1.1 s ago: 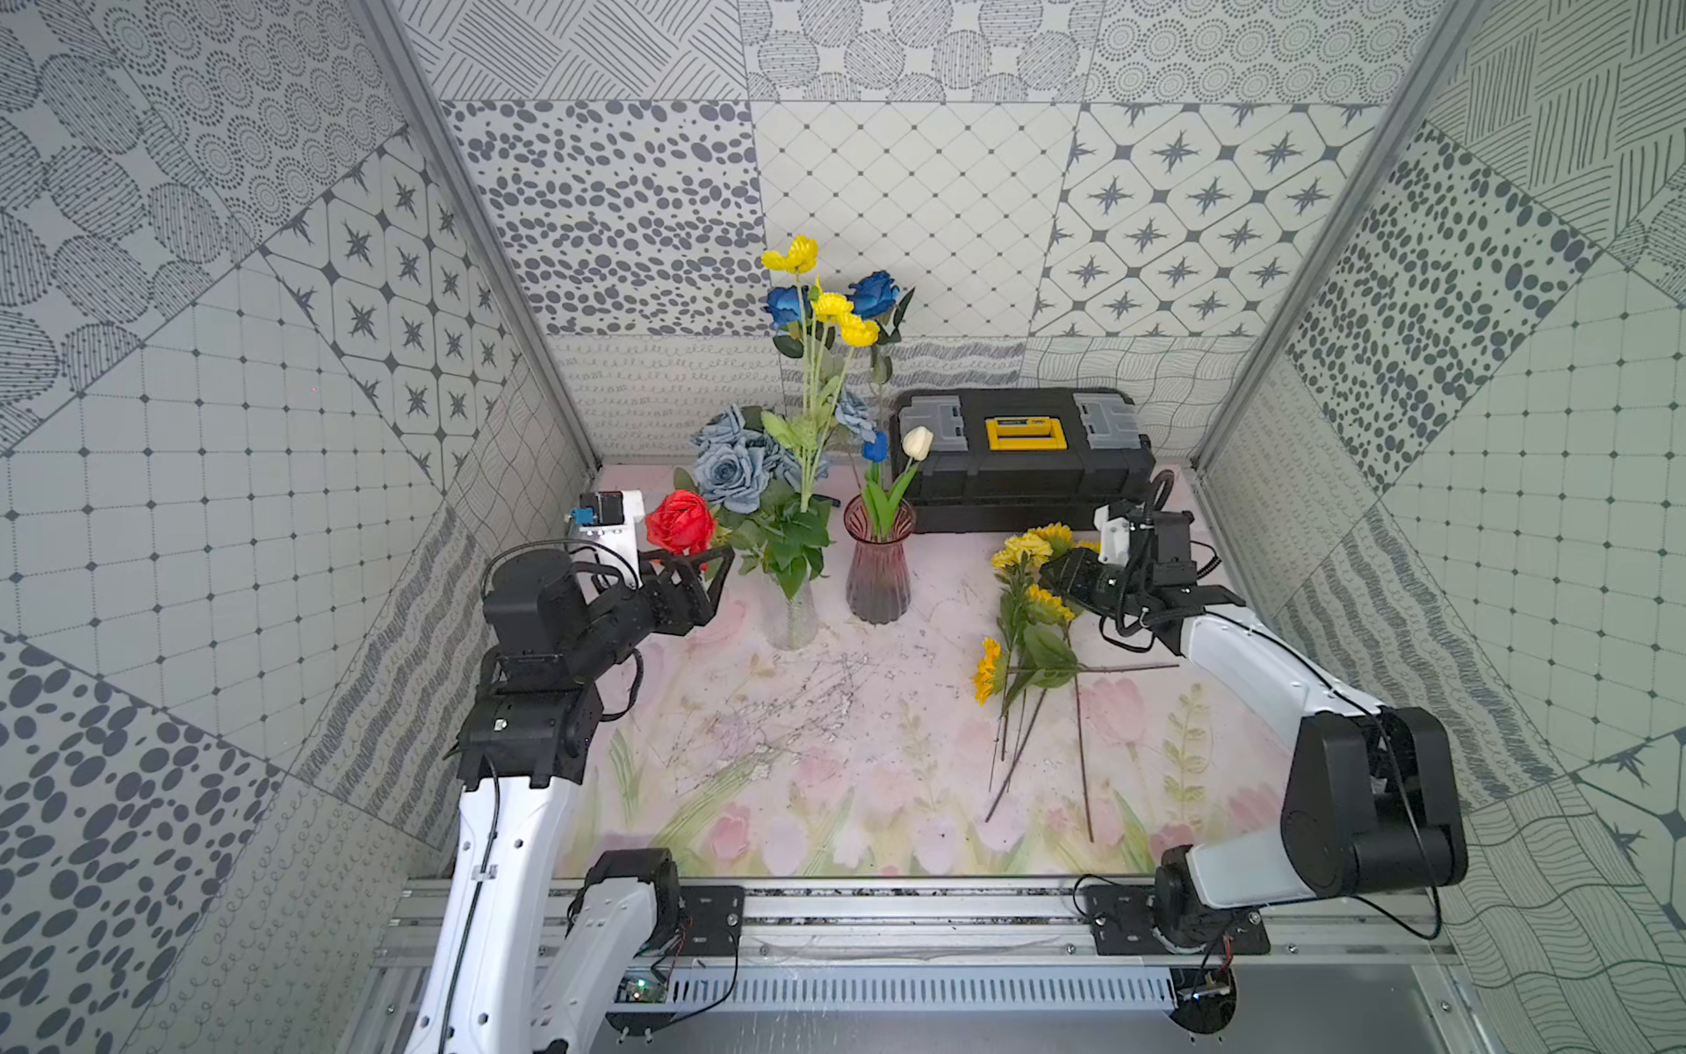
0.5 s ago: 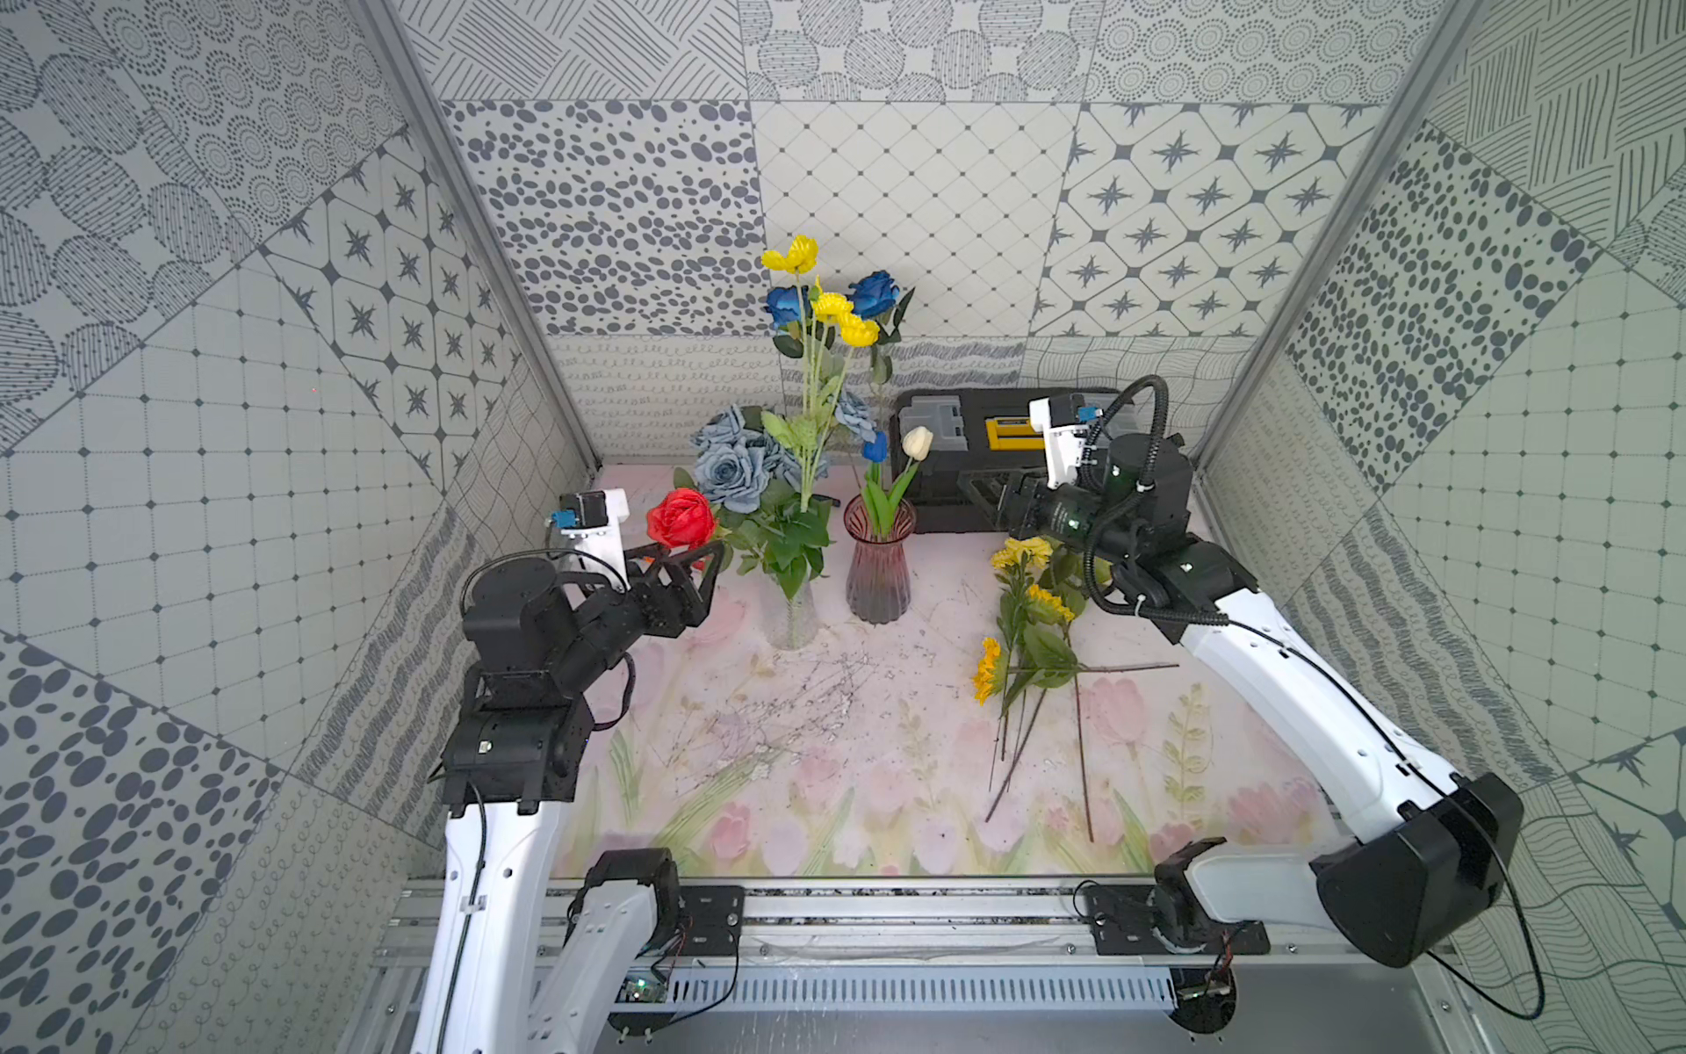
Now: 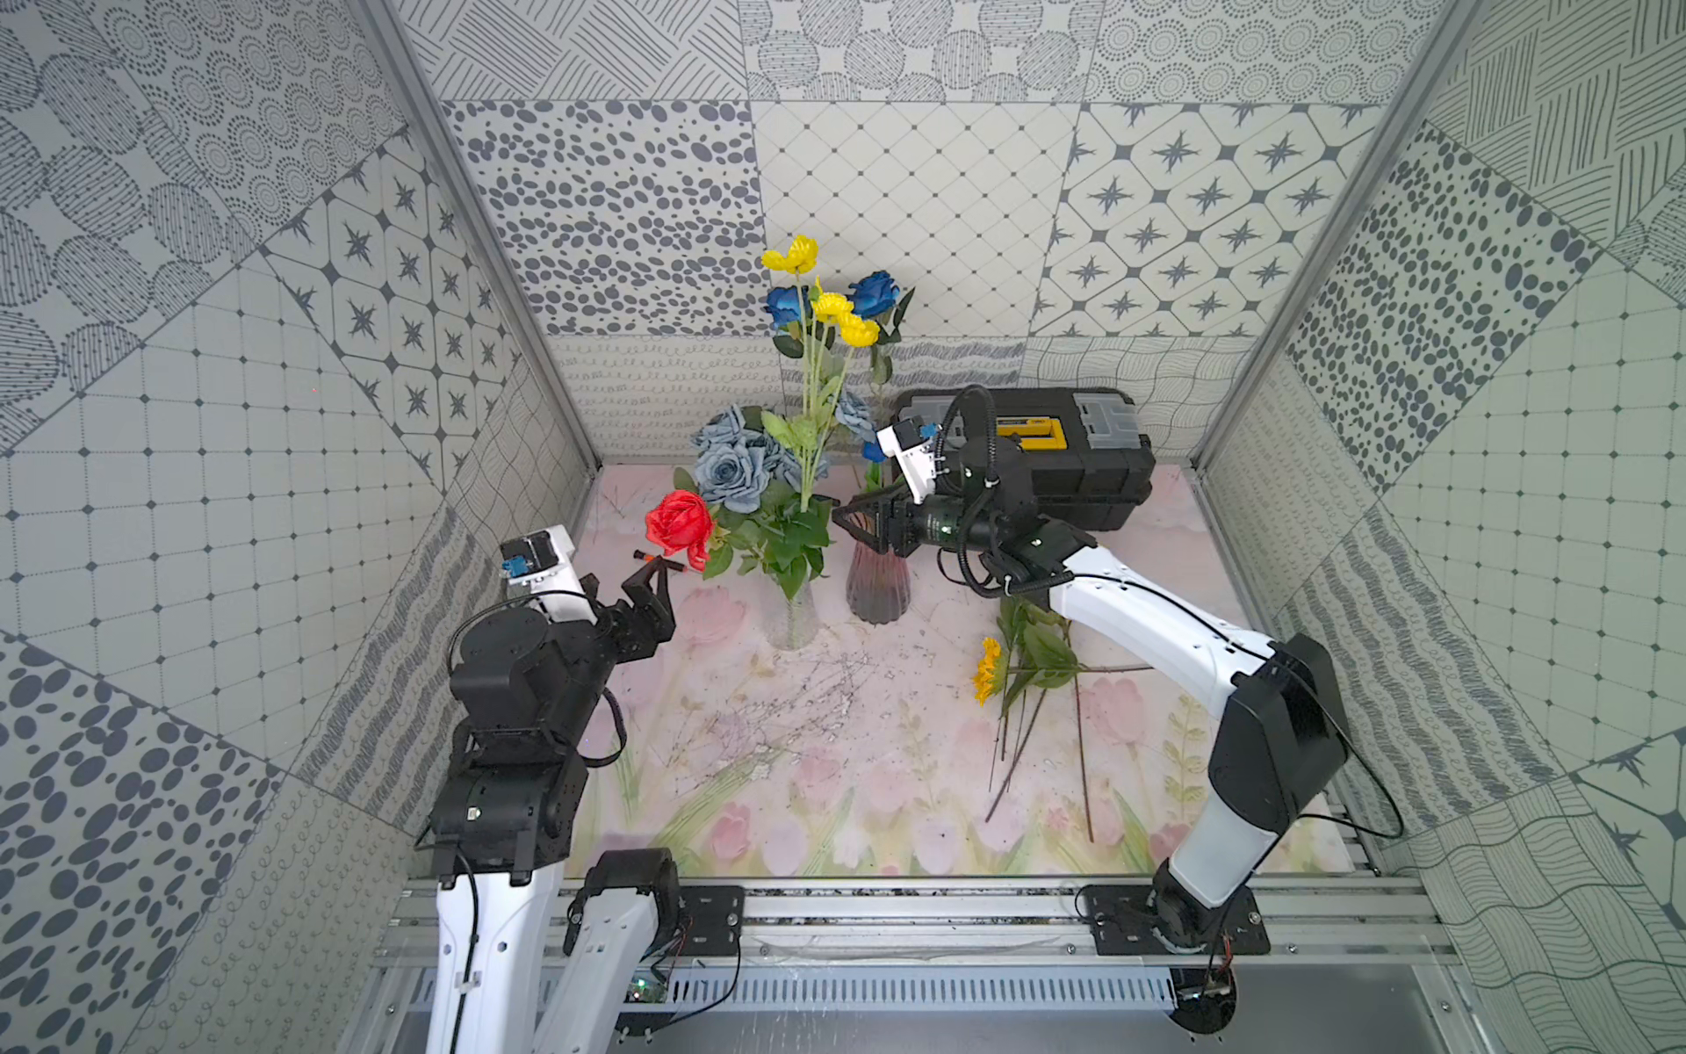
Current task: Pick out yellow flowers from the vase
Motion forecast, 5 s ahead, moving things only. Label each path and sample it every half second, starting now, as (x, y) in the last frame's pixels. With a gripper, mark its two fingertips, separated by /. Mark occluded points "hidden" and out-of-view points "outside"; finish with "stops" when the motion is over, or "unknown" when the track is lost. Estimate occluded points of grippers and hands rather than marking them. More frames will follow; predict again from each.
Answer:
yellow poppy stem: (817, 401) (817, 401) (817, 401) (826, 401) (834, 389) (881, 345) (943, 290) (1025, 255) (1114, 313) (1113, 484) (1081, 586)
robot's left gripper: (597, 576)/(660, 561) (562, 610)/(631, 586) (562, 613)/(633, 589) (563, 613)/(634, 589) (563, 613)/(635, 589) (564, 613)/(636, 589) (564, 613)/(637, 589) (565, 613)/(637, 589) (566, 612)/(638, 589) (563, 591)/(637, 570) (585, 571)/(657, 556)
robot's right gripper: (831, 515)/(851, 503) (794, 495)/(814, 482) (791, 489)/(804, 482) (798, 484)/(800, 483) (798, 476)/(801, 474) (808, 442)/(811, 440) (845, 402)/(848, 399) (953, 339)/(956, 337) (1060, 362)/(1062, 362) (1076, 505)/(1077, 506) (1078, 578)/(1079, 580)

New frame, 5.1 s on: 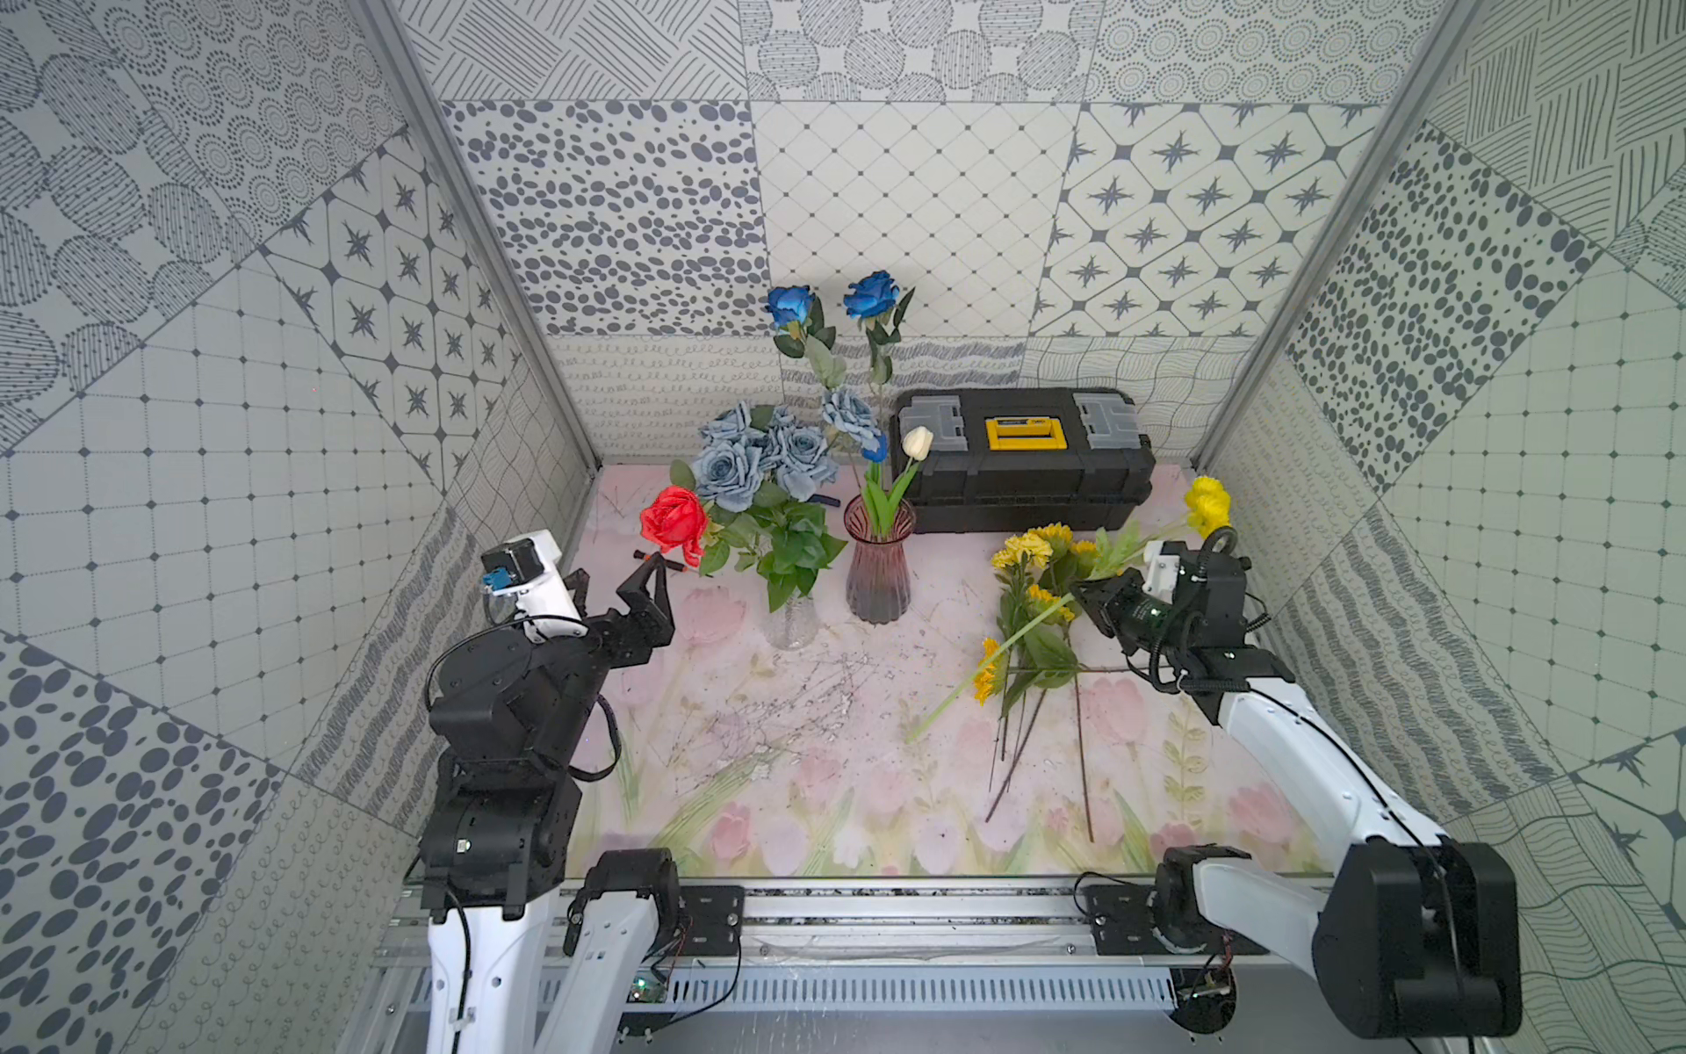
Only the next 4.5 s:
yellow poppy stem: (1078, 598) (1046, 627) stops
robot's left gripper: (587, 570)/(658, 556) (592, 568)/(662, 554) (590, 566)/(661, 552) (568, 566)/(644, 548) (511, 609)/(593, 569) (526, 715)/(589, 657) (569, 715)/(627, 670) (615, 663)/(676, 638) (639, 621)/(701, 608) (643, 613)/(706, 603)
robot's right gripper: (1071, 586)/(1072, 589) (1043, 603)/(1044, 606) (1035, 591)/(1047, 612) (1040, 558)/(1069, 602) (1081, 528)/(1122, 566) (1117, 561)/(1172, 593) (1121, 569)/(1183, 592) (1111, 601)/(1175, 619) (1100, 600)/(1164, 612) (1082, 583)/(1143, 587)

